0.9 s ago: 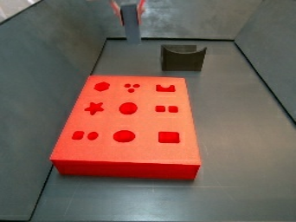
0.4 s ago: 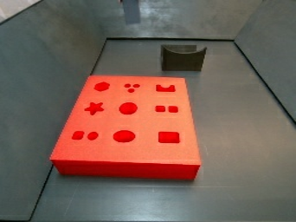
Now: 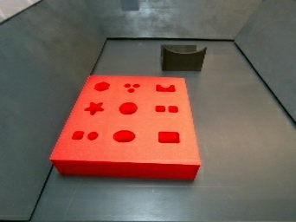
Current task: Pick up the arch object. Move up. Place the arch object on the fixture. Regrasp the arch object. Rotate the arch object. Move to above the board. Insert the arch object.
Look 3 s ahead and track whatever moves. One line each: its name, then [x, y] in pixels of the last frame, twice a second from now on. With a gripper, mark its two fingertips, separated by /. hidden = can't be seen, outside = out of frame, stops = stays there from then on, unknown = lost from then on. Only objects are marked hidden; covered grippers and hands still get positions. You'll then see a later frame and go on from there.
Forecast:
blue-gray arch block: [129, 0] hidden hidden hidden [176, 38] [173, 53] [171, 65]
gripper: outside outside outside [182, 6]/[158, 4] [189, 44]/[170, 43] [186, 66]/[168, 65] [181, 69]/[163, 67]

